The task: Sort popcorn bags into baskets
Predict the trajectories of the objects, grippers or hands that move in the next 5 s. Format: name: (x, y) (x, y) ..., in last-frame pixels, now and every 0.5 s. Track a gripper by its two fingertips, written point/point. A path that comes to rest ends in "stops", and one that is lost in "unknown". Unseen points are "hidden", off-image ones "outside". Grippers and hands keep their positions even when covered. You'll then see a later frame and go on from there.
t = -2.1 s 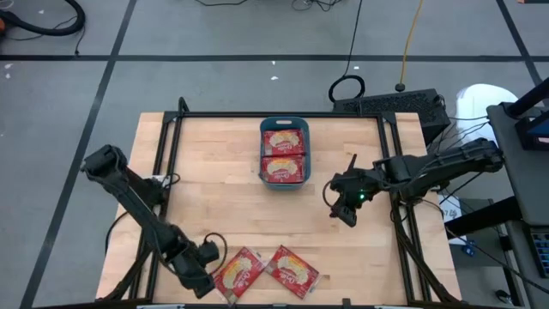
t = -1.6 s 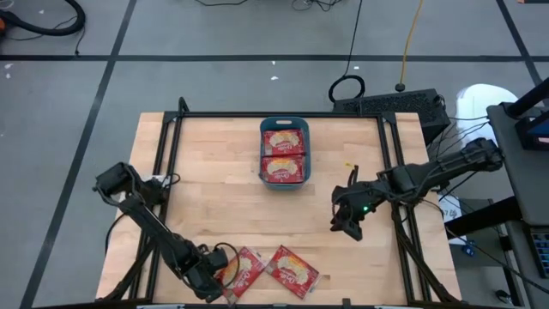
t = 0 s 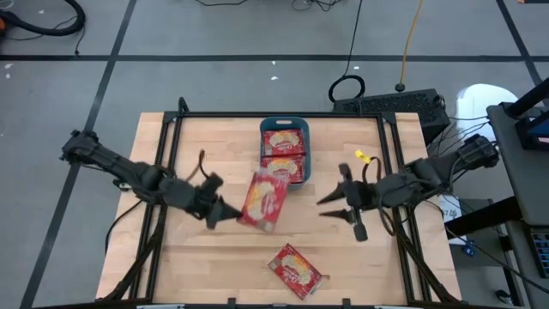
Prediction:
red popcorn bag: (265, 200) (273, 173) (278, 158) (279, 155) (283, 144) (284, 135) (279, 138) (281, 141) stops
robot's left gripper: (243, 216)/(243, 216) (255, 179)/(255, 179) (256, 172)/(256, 172) (254, 174)/(254, 174) (258, 151)/(258, 154) (238, 122)/(242, 129) (226, 121)/(231, 126) stops
robot's right gripper: (319, 215)/(317, 206) (298, 176)/(296, 165) (291, 166)/(288, 158) (286, 159)/(284, 154) (285, 149)/(285, 148) (295, 137)/(295, 137) (284, 130)/(284, 130) (288, 141)/(288, 140) (288, 137)/(288, 137) (290, 132)/(290, 131) (287, 139)/(288, 133)

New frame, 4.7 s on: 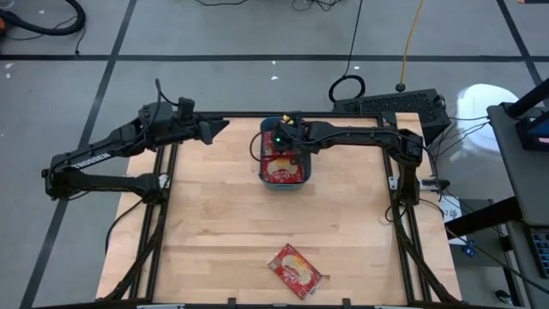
robot's left gripper: (224, 119)/(229, 122) (225, 122)/(231, 126) (226, 127)/(231, 130) (226, 128)/(231, 132) (226, 128)/(231, 132) (225, 127)/(231, 131) (224, 124)/(230, 127) (225, 126)/(231, 129) (221, 148)/(227, 154) (257, 207)/(259, 217) (281, 243)/(288, 255)
robot's right gripper: (290, 136)/(289, 133) (285, 147)/(285, 140) (285, 144)/(287, 138) (279, 148)/(281, 141) (279, 150)/(279, 150) (286, 145)/(286, 145) (283, 138)/(283, 138) (283, 133)/(283, 133) (296, 135)/(296, 135) (321, 164)/(321, 164) (346, 188)/(346, 188)

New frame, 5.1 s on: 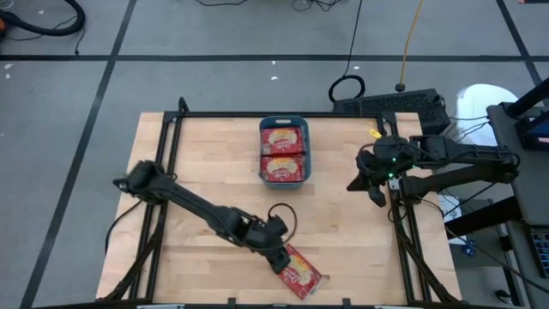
red popcorn bag: (295, 271) (295, 271) (296, 271) (296, 271) (298, 271) (301, 270) (309, 249) (322, 214) (334, 179) (335, 164) (333, 161)
robot's left gripper: (281, 245)/(288, 256) (283, 257)/(294, 264) (281, 246)/(295, 255) (272, 251)/(285, 261) (277, 254)/(286, 270) (280, 255)/(288, 268) (293, 241)/(293, 241) (300, 208)/(300, 208) (317, 179)/(317, 179) (313, 161)/(313, 161) (310, 160)/(310, 160)
robot's right gripper: (347, 191)/(347, 191) (340, 206)/(340, 206) (343, 212)/(343, 212) (344, 215)/(344, 215) (344, 215)/(344, 215) (344, 215)/(344, 215) (344, 215)/(344, 215) (345, 206)/(345, 206) (360, 205)/(357, 198) (364, 197)/(359, 178) (341, 173)/(341, 162)

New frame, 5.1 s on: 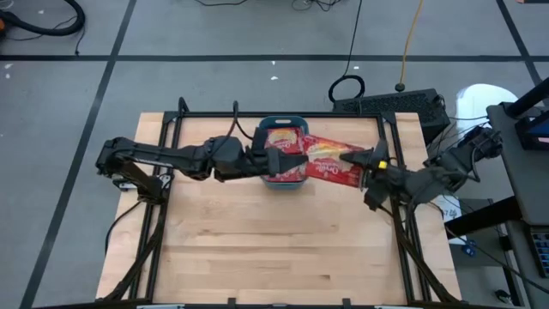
red popcorn bag: (333, 160) (330, 158) (329, 156) (327, 166) (318, 192) (312, 202) (309, 200) (303, 185) (297, 171) (289, 162) (282, 163)
robot's left gripper: (309, 158)/(309, 158) (304, 151)/(306, 150) (282, 110)/(291, 116) (267, 98)/(273, 108) (283, 139)/(287, 154) (292, 177)/(296, 192) (303, 193)/(307, 208) (307, 198)/(307, 200) (301, 178)/(301, 179) (287, 153)/(287, 155) (284, 152)/(284, 154)
robot's right gripper: (340, 171)/(341, 160) (342, 162)/(343, 161) (342, 159)/(343, 158) (334, 171)/(334, 171) (328, 196)/(328, 195) (321, 203)/(321, 203) (319, 204)/(319, 203) (319, 204)/(319, 203) (323, 192)/(322, 186) (336, 177)/(336, 169) (335, 177)/(335, 169)

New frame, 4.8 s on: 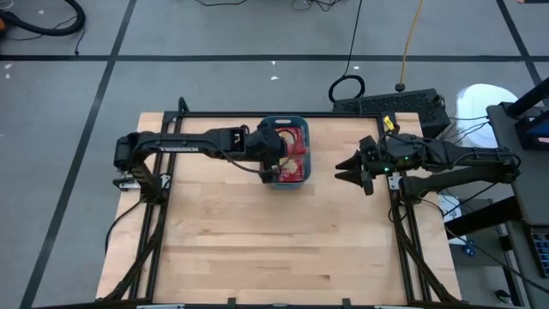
robot's left gripper: (284, 152)/(284, 155) (289, 155)/(289, 158) (288, 156)/(289, 164) (287, 158)/(289, 172) (281, 150)/(281, 151) (244, 161)/(244, 162) (249, 165)/(249, 166) (239, 172)/(239, 172) (238, 175)/(239, 175) (234, 177)/(234, 177) (228, 175)/(228, 175)
robot's right gripper: (335, 177)/(336, 169) (335, 176)/(335, 169) (335, 177)/(335, 169) (335, 177)/(335, 169) (331, 175)/(331, 169) (338, 169)/(338, 169) (341, 173)/(341, 173) (343, 175)/(343, 175) (345, 178)/(345, 178) stops

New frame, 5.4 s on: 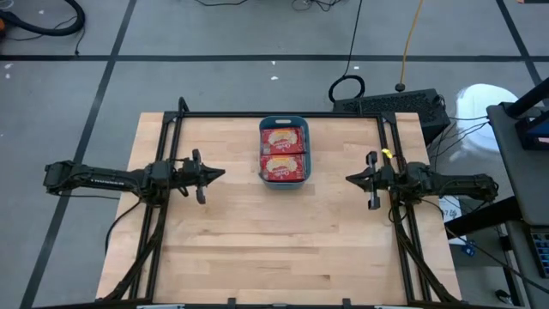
robot's left gripper: (226, 173)/(226, 173) (224, 172)/(224, 172) (223, 172)/(223, 172) (223, 173)/(223, 173) (223, 174)/(223, 174) (223, 177)/(223, 177) (219, 168)/(219, 168) (216, 177)/(216, 177) stops

